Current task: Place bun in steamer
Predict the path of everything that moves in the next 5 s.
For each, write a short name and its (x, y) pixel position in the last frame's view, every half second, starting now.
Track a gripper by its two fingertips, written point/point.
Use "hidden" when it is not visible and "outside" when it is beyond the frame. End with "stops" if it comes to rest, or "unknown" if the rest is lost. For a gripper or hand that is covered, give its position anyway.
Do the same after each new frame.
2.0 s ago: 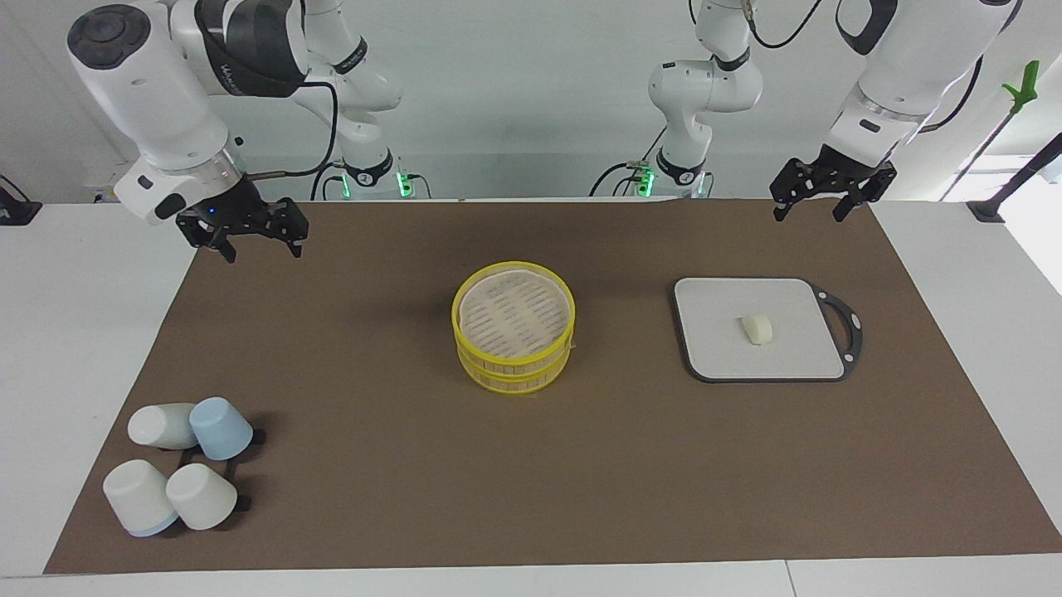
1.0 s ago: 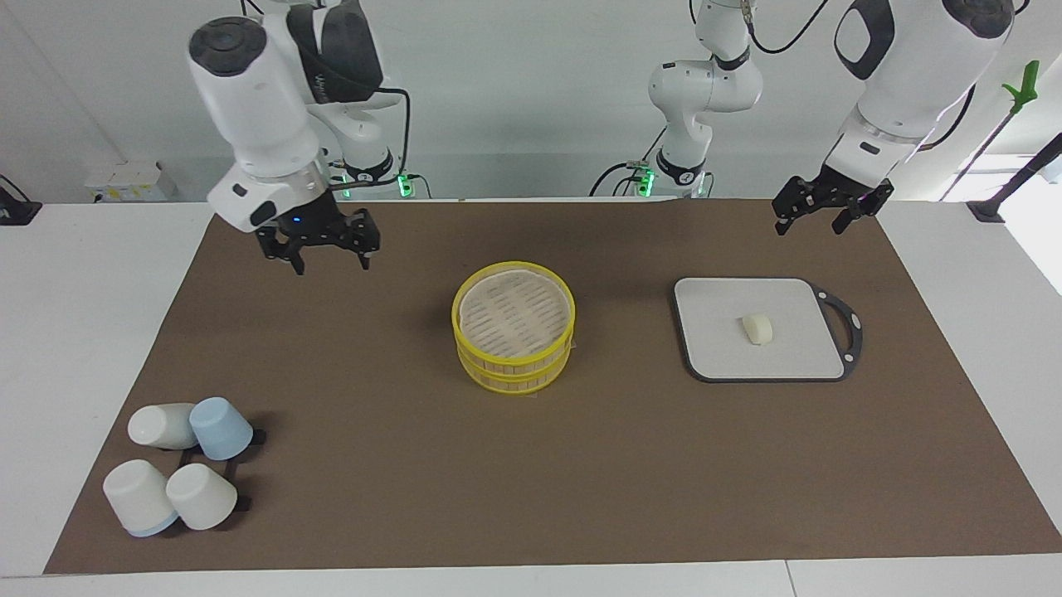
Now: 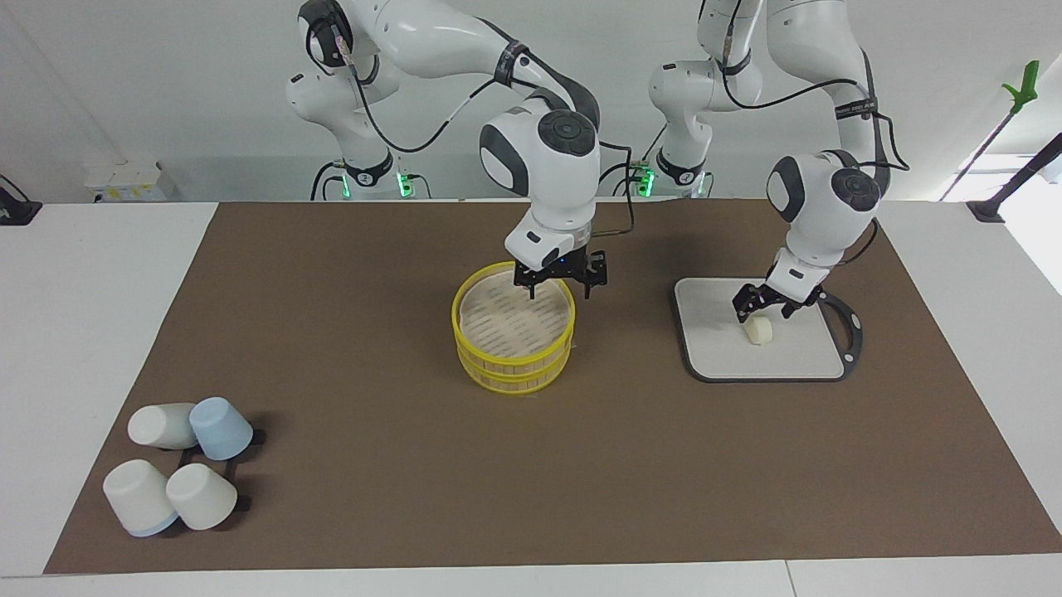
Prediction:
yellow-rimmed bamboo steamer lid: (514, 317) (514, 317) (514, 317) (514, 317) (500, 318) (378, 374) (295, 396) (294, 396) (296, 395) (335, 379) (447, 331)
small white bun: (757, 328) (759, 330) (763, 332) (763, 332) (766, 328) (725, 319) (587, 320) (526, 335) stops
robot's left gripper: (744, 322)/(786, 317) (743, 332)/(782, 328) (751, 334)/(770, 332) (753, 334)/(767, 332) (757, 328)/(771, 327) (714, 321)/(729, 317) (575, 322)/(590, 320) (515, 339)/(529, 338) (509, 341)/(536, 339) (532, 312)/(578, 305) (668, 277)/(715, 266)
robot's right gripper: (535, 298)/(584, 298) (542, 303)/(591, 303) (546, 307)/(592, 308) (557, 314)/(578, 316) (557, 322)/(561, 323) (450, 360)/(455, 360) (369, 372)/(375, 371) (367, 372)/(373, 371) (367, 372)/(373, 371) (396, 366)/(401, 366) (516, 318)/(521, 318)

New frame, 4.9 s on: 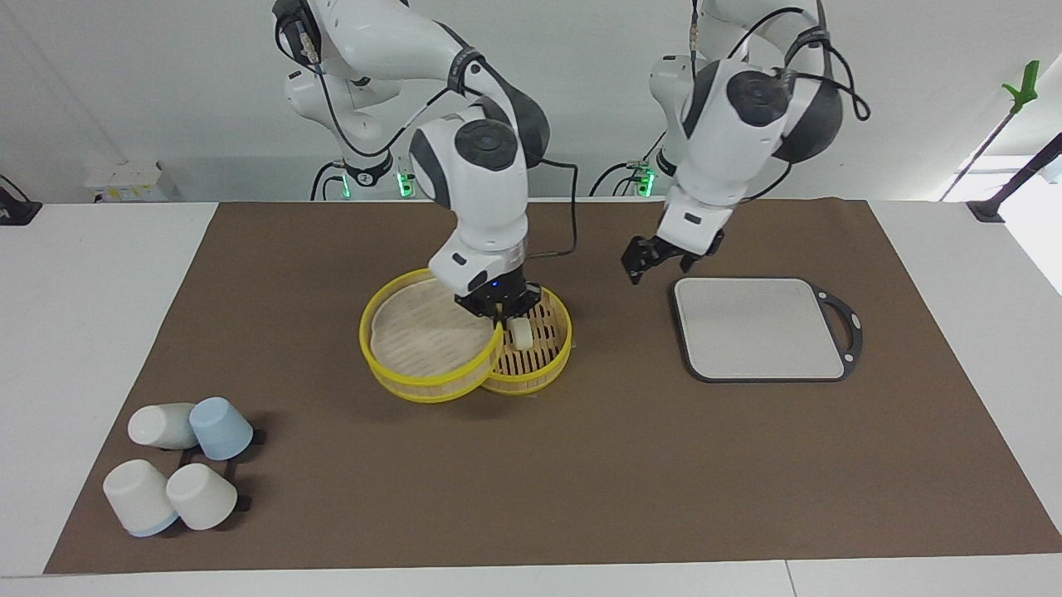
yellow-rimmed bamboo steamer lid: (431, 337) (508, 310) (509, 313) stops
robot's left gripper: (635, 282)/(681, 271) (768, 249)/(817, 242) (778, 235)/(830, 232) (782, 228)/(835, 226) (786, 230)/(840, 227) (790, 233)/(845, 230) stops
robot's right gripper: (494, 329)/(499, 329) (568, 309)/(573, 309) (568, 314)/(572, 314) (568, 315)/(573, 315) (569, 317)/(573, 317) (558, 318)/(577, 318) (524, 325)/(573, 325) (429, 344)/(484, 336) (315, 323)/(375, 311) (269, 303)/(331, 294) (268, 277)/(329, 269)

